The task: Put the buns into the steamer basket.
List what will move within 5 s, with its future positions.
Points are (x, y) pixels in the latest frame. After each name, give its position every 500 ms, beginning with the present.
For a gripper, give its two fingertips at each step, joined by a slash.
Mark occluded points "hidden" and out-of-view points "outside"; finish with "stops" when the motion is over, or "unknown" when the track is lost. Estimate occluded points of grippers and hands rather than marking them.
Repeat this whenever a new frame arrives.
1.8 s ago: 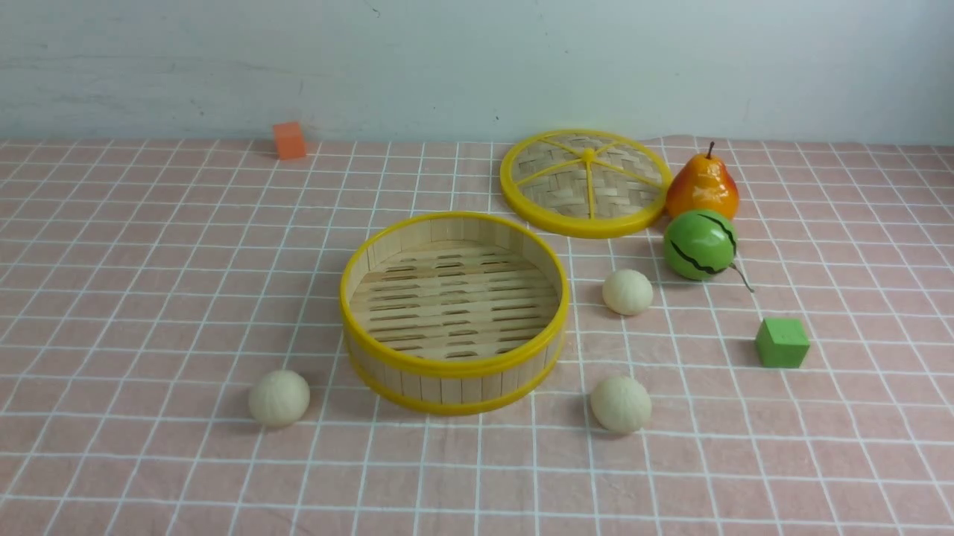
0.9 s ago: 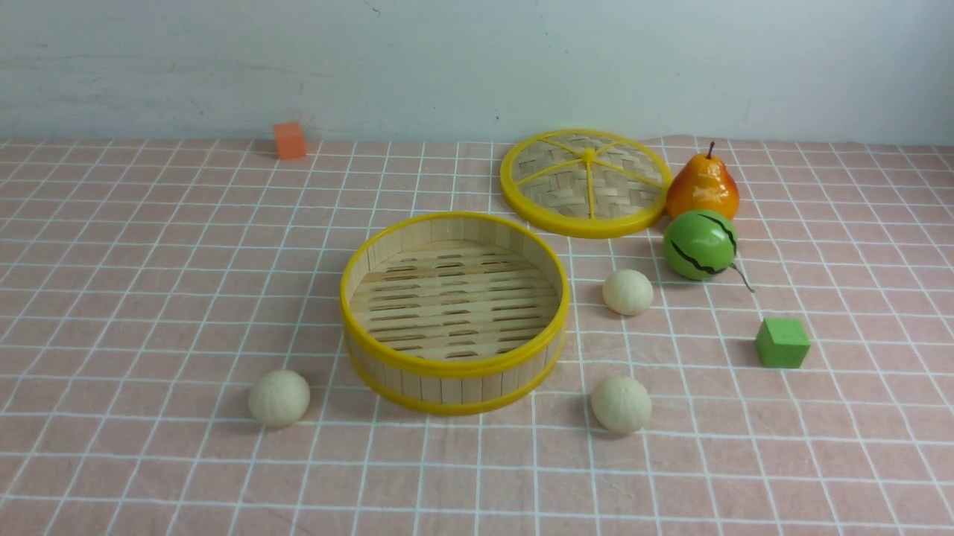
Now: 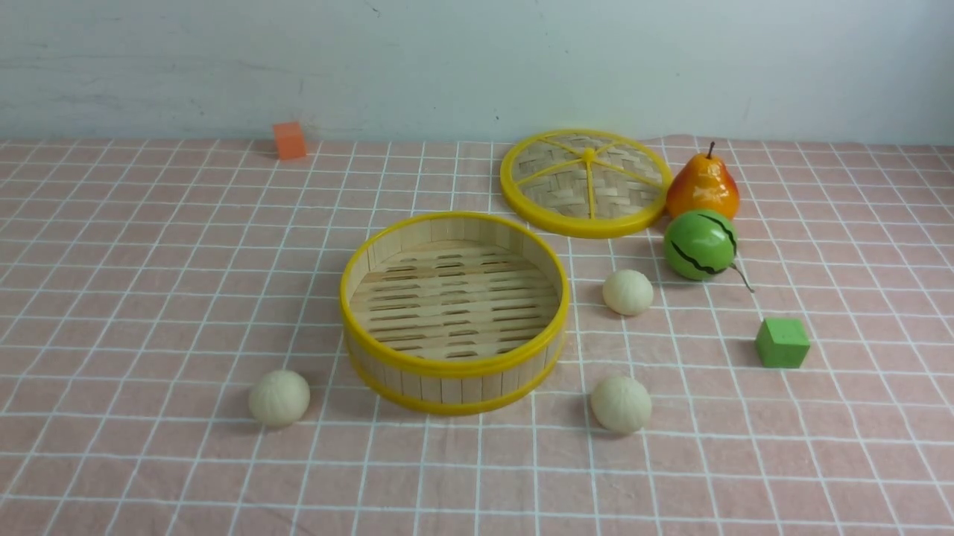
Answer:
white bun: (279, 398) (279, 398) (279, 398) (278, 398) (284, 384) (327, 327) (396, 311) (394, 302) stops
white bun: (620, 404) (620, 404) (620, 404) (620, 404) (620, 404) (620, 404) (620, 404) (620, 404) (607, 397) (541, 354) (475, 312)
robot's left gripper: outside outside (165, 274)/(165, 274) (216, 364)/(270, 360) (255, 396)/(295, 400) (347, 272)/(348, 272) (381, 307)/(420, 315) (286, 122)/(343, 125) (53, 336)/(55, 336) outside (11, 465)/(11, 465)
robot's right gripper: outside outside outside (859, 478)/(862, 477) (821, 467)/(826, 466) (818, 454)/(824, 452) (815, 464)/(825, 461) (631, 399)/(666, 382) (601, 408)/(629, 391) (539, 232)/(542, 230) (444, 309)/(475, 282)

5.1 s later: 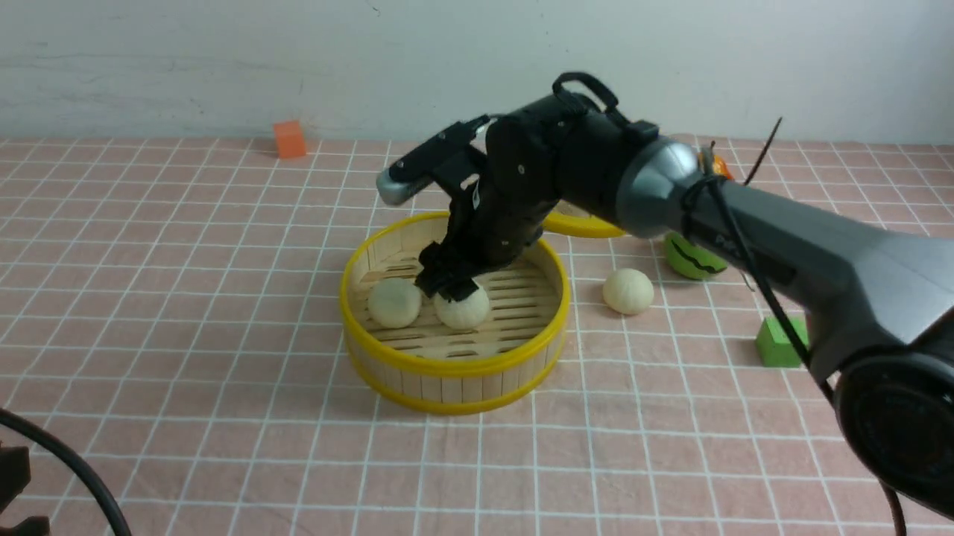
white bun: (628, 292) (628, 292) (628, 292) (622, 229) (507, 317) (501, 322) (503, 325) (512, 317) stops
robot's left gripper: (11, 465)/(11, 465) (11, 464)/(12, 464) (9, 464)/(12, 464) (8, 460)/(14, 460) (15, 452)/(21, 452) (18, 465)/(25, 465) (19, 470)/(29, 470) (18, 470)/(30, 470) (17, 470)/(31, 470) (16, 454)/(33, 454) outside
robot's right gripper: (442, 283)/(487, 247) (615, 240)/(666, 226) (619, 281)/(642, 275) (616, 218)/(618, 217) (494, 308)/(499, 304) (460, 286)/(504, 254) (491, 321)/(528, 293) (515, 317)/(518, 315) (522, 325)/(527, 319) (486, 279)/(535, 244) outside

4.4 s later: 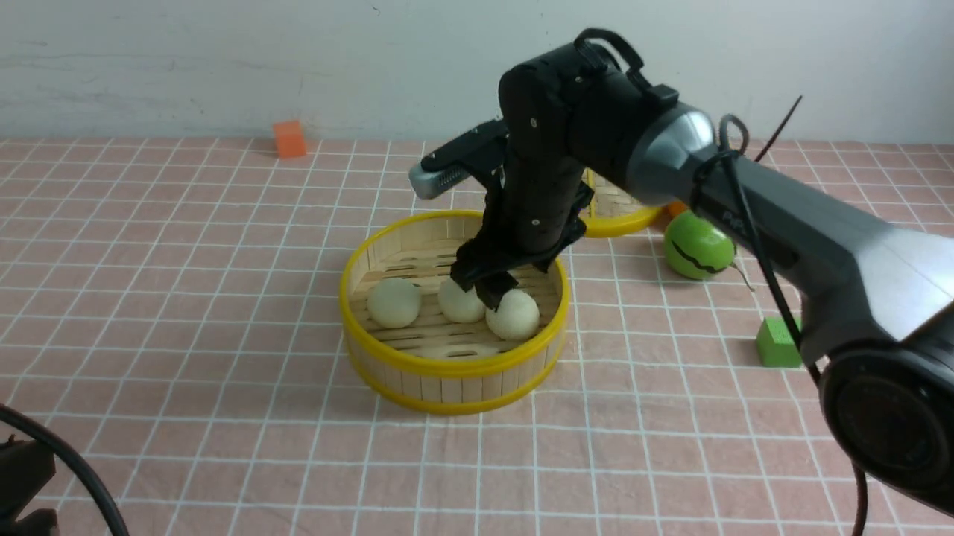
robot's left gripper: (23, 458)/(39, 458) outside outside outside outside outside outside outside outside outside outside
robot's right gripper: (488, 299)/(535, 265) outside (749, 34)/(751, 33) (875, 304)/(877, 302) outside outside outside outside stops

